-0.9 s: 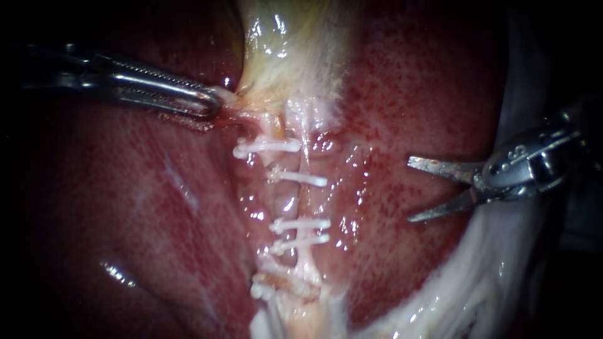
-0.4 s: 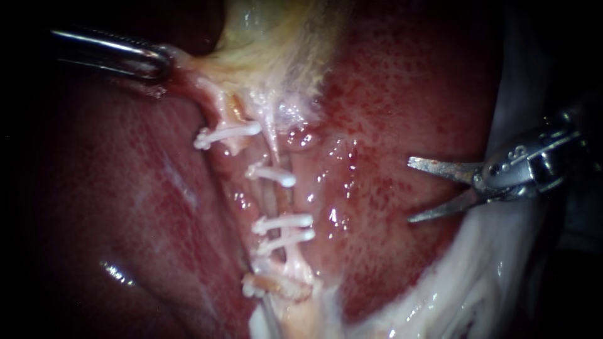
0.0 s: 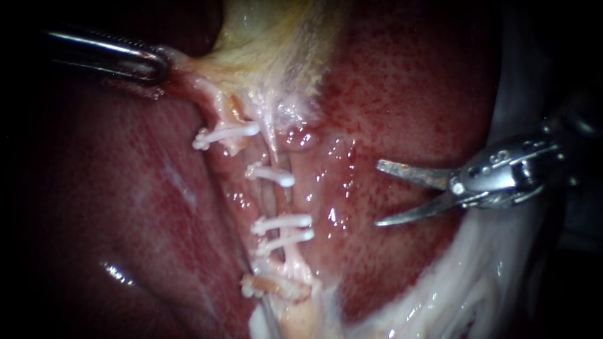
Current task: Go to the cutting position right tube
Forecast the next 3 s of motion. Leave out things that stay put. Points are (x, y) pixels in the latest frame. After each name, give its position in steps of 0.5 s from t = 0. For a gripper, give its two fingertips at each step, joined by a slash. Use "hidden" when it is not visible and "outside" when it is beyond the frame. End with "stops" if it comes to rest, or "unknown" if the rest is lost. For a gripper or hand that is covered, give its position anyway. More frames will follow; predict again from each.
right gripper: (378, 165)/(376, 223) (318, 174)/(314, 225) (285, 181)/(281, 222) (267, 193)/(273, 233) (239, 197)/(255, 236) (217, 198)/(234, 236) (207, 204)/(223, 243)

